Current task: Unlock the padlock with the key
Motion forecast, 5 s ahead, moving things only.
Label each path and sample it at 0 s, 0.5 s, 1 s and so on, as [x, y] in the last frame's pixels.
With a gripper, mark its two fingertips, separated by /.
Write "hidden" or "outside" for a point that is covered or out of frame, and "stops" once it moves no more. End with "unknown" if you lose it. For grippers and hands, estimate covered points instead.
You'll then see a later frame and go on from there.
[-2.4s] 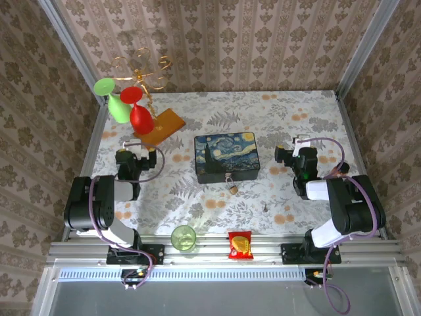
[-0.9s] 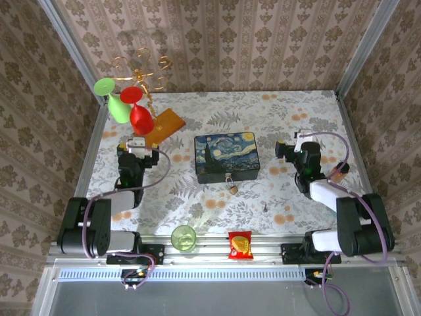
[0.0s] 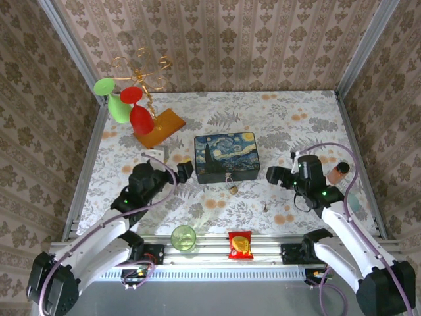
robot's left gripper: [169, 156]/[190, 159] [205, 162]/[225, 171] [211, 160]/[231, 169] [214, 160]/[234, 169] [214, 160]/[234, 169] [215, 163]/[234, 169] [224, 173]/[242, 176] [226, 170]/[244, 174] [227, 172]/[245, 175] [229, 173]/[245, 176] [233, 177]/[245, 175]
robot's right gripper: [270, 171]/[288, 174] [261, 201]/[277, 202] [261, 206]/[271, 206] [263, 208]/[269, 208] [263, 209]/[268, 209] [265, 211]/[266, 211] [264, 206]/[268, 206] [261, 214]/[268, 214] [264, 215]/[267, 215] [263, 214]/[263, 213] [258, 207]/[259, 207]

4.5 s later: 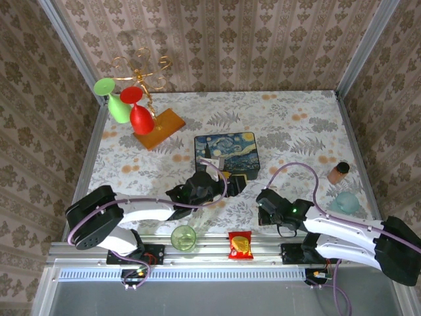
robot's left gripper: [229, 174]/[245, 177] [232, 177]/[244, 175] [230, 171]/[237, 163] [223, 173]/[225, 159] [228, 169]/[225, 156] [228, 166]/[226, 157] [229, 165]/[228, 160] [228, 166]/[228, 162] [226, 164]/[226, 163] [228, 154]/[229, 154] [234, 155]/[234, 155]
robot's right gripper: [263, 213]/[263, 213] [258, 207]/[259, 207] [246, 181]/[246, 181] [232, 163]/[232, 163] [224, 165]/[225, 165] [222, 172]/[222, 172] [226, 173]/[227, 173] [230, 175]/[231, 175] [232, 175]/[232, 175] [233, 169]/[240, 167] [234, 172]/[234, 167]

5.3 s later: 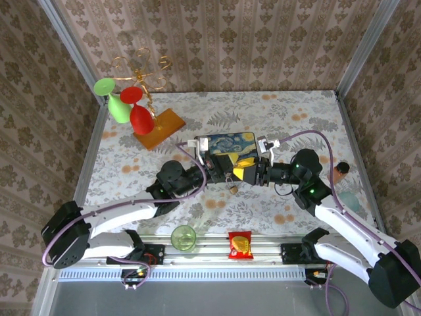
small silver key: [234, 167] [235, 165] [236, 164] [234, 165] [245, 170] [253, 176] [258, 180] [261, 182] [260, 182] [256, 186] [249, 190]
robot's left gripper: [237, 154]/[237, 155] [237, 154]/[237, 154] [237, 154]/[237, 154] [229, 154]/[235, 157] [212, 160]/[231, 164] [217, 177]/[237, 182] [220, 185]/[235, 186] [224, 185]/[235, 184] [229, 186]/[235, 186] [233, 185]/[234, 185] [233, 182]/[235, 182]
robot's right gripper: [234, 171]/[234, 167] [234, 169]/[234, 168] [234, 168]/[234, 167] [234, 168]/[234, 168] [245, 176]/[245, 176] [258, 180]/[259, 180] [261, 186]/[262, 186] [262, 186]/[262, 186] [261, 186]/[262, 186] [256, 190]/[256, 190] [250, 193]/[250, 194]

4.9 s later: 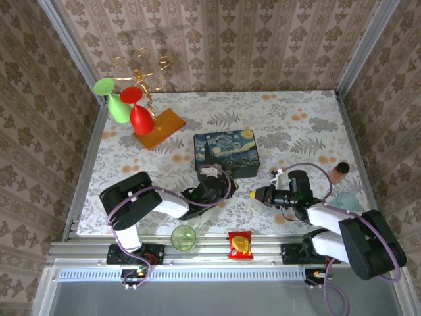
Starry Night tin box: [226, 155] [227, 154] [227, 152] [228, 151] [228, 151] [229, 151] [230, 151] [230, 151] [231, 151] stops
brass padlock: [234, 182] [235, 179] [236, 176] [237, 174] [237, 174] [237, 174] [238, 175] [238, 175] [240, 174] stops
small silver key: [250, 191] [247, 188] [244, 184] [243, 182] [244, 182] [245, 180] [245, 181] [246, 183] [247, 183] stops
robot's left gripper: [233, 183]/[234, 183] [235, 178]/[236, 178] [236, 175]/[237, 174] [236, 175]/[237, 174] [236, 174]/[237, 174] [236, 175]/[237, 174] [237, 175]/[237, 175] [237, 175]/[238, 174] [239, 174]/[240, 173] stops
robot's right gripper: [251, 194]/[251, 194] [246, 193]/[246, 193] [244, 188]/[244, 189] [245, 184]/[245, 184] [246, 185]/[246, 185] [247, 183]/[247, 184] [247, 184]/[247, 184] [248, 186]/[248, 186] [249, 186]/[249, 186] stops

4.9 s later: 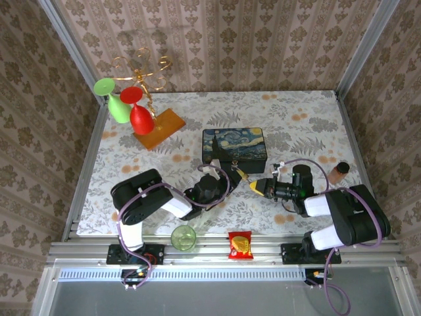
brass padlock: [243, 174] [243, 174] [243, 174] [243, 174] [243, 174] [243, 174] [243, 173] [241, 171] [237, 168] stops
robot's left gripper: [242, 174]/[242, 173] [241, 173]/[242, 172] [242, 173]/[242, 172] [242, 173]/[242, 172] [242, 173]/[242, 172] [242, 173]/[243, 172] [243, 173]/[243, 172] [242, 172]/[242, 172] [240, 169]/[240, 168] stops

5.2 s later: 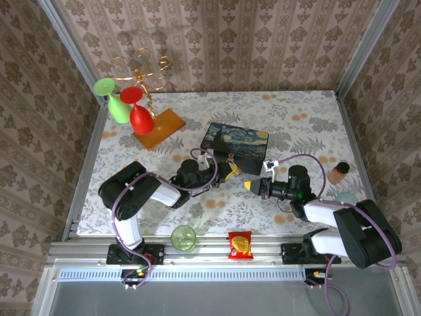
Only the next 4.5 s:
brass padlock: [237, 169] [238, 168] [239, 167] [239, 167] [240, 169] [237, 167] [235, 173] [230, 179] stops
small silver key: [243, 180] [243, 179] [243, 178] [244, 178] [246, 180] [243, 181] [245, 186] [243, 189] [236, 190] [234, 191]
robot's left gripper: [236, 168]/[236, 167] [236, 166]/[237, 165] [238, 166]/[239, 166] [238, 167]/[239, 166] [240, 169]/[240, 168] [236, 165]/[236, 164] [233, 178]/[233, 177] [220, 182]/[225, 176] [225, 170]/[234, 170] [229, 183]/[235, 183]
robot's right gripper: [245, 183]/[245, 183] [245, 183]/[245, 183] [245, 183]/[246, 183] [246, 182]/[246, 182] [247, 182]/[247, 182] [247, 183]/[247, 183] [244, 188]/[245, 188] [245, 193]/[246, 192] [237, 196]/[237, 196] [234, 195]/[234, 195]

